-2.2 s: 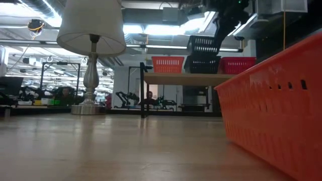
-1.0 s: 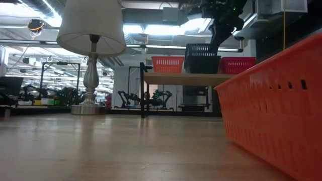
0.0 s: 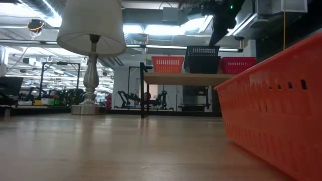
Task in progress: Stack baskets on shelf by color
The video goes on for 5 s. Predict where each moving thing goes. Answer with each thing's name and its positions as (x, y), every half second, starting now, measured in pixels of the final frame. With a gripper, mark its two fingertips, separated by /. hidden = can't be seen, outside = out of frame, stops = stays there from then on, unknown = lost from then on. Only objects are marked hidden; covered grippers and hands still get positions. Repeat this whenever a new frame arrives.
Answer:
black plastic basket: (202, 56) (203, 57) (202, 61) (202, 63) stops
orange plastic basket: hidden hidden hidden hidden (218, 111) (169, 110) stops
robot's right gripper: (210, 44)/(210, 44) (208, 44)/(208, 44) (211, 40)/(211, 40) (287, 37)/(282, 44) (251, 81)/(249, 87) outside outside outside (267, 70)/(268, 66) outside outside

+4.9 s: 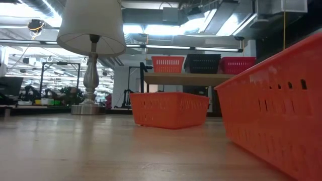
robot's right gripper: outside outside (267, 118)/(269, 113) (249, 83)/(251, 82) (313, 76)/(310, 76) (321, 86)/(319, 83) (314, 88)/(317, 87) (307, 106)/(310, 103) (282, 101)/(282, 100) (317, 97)/(307, 97) outside/(314, 95)

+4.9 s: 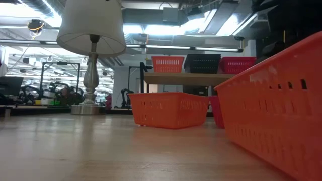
pink plastic basket: (244, 112) (249, 96) (247, 110) (252, 87) (253, 15) (239, 2) (239, 13) (235, 26) (236, 29) (235, 36) (235, 46)
robot's right gripper: outside/(313, 93) outside/(321, 104) outside/(316, 105) (307, 110)/(306, 109) outside outside (248, 9)/(248, 9) (246, 28)/(246, 28) (244, 29)/(244, 29) (244, 33)/(244, 33) (247, 43)/(247, 43)

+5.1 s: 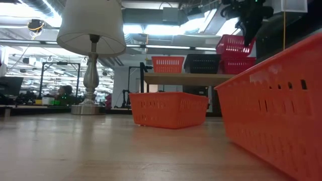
orange plastic basket: (169, 110) (169, 110) (169, 110) (169, 110) (169, 110) (169, 110) (171, 110) (164, 99) (151, 75) (154, 58) (158, 41)
pink plastic basket: (235, 48) (237, 53) (238, 58) (238, 61) (238, 63) stops
robot's left gripper: outside outside outside outside outside (153, 70)/(147, 69) (159, 99)/(153, 102) (165, 101)/(165, 101) (151, 26)/(151, 26) outside (152, 4)/(152, 4)
robot's right gripper: (248, 44)/(248, 44) (247, 49)/(247, 49) (249, 49)/(248, 49) (252, 43)/(251, 44) (267, 8)/(266, 13) outside/(278, 3) outside/(279, 3) outside/(279, 3) stops

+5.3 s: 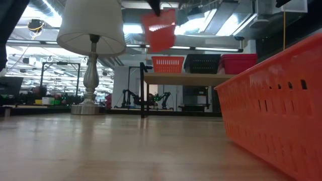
orange plastic basket: (159, 30) (166, 47) (167, 51) (164, 56) (164, 63) stops
orange plastic basket: (284, 110) (284, 110) (284, 110) (284, 110) (284, 110) (284, 110) (284, 110) (284, 110) (279, 112) (243, 114) (199, 111)
robot's left gripper: (158, 13)/(158, 13) (168, 37)/(168, 37) (171, 39)/(171, 39) (164, 42)/(164, 43) (167, 40)/(167, 40) (185, 5)/(184, 0) outside outside outside outside outside
robot's right gripper: outside/(281, 3) outside/(281, 3) outside/(281, 3) outside/(281, 3) outside/(281, 3) (278, 8)/(277, 12) (303, 9)/(292, 24) (308, 41)/(294, 51) outside (208, 113)/(204, 110) (180, 83)/(181, 83)

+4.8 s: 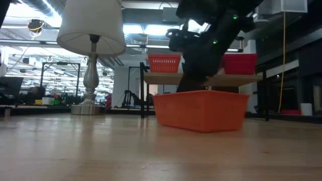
orange plastic basket: (201, 111) (198, 111) (198, 111) (198, 111) (196, 108) (194, 86) (195, 35) (188, 6) (172, 30) (163, 47) (165, 52)
robot's left gripper: outside outside (233, 10)/outside (210, 77)/(222, 72) (204, 86)/(215, 83) (206, 117)/(217, 117) (221, 54)/(221, 54) outside (151, 21)/(151, 21) (163, 40)/(163, 40) (165, 46)/(165, 46)
robot's right gripper: (174, 99)/(175, 99) (248, 37)/(244, 41) (292, 3)/(289, 9) (288, 5)/(286, 10) (289, 11)/(287, 15) (290, 17)/(288, 20) (290, 17)/(288, 20) (299, 17)/(295, 21) (301, 28)/(297, 32) (315, 34)/(311, 38) (315, 34)/(311, 38)

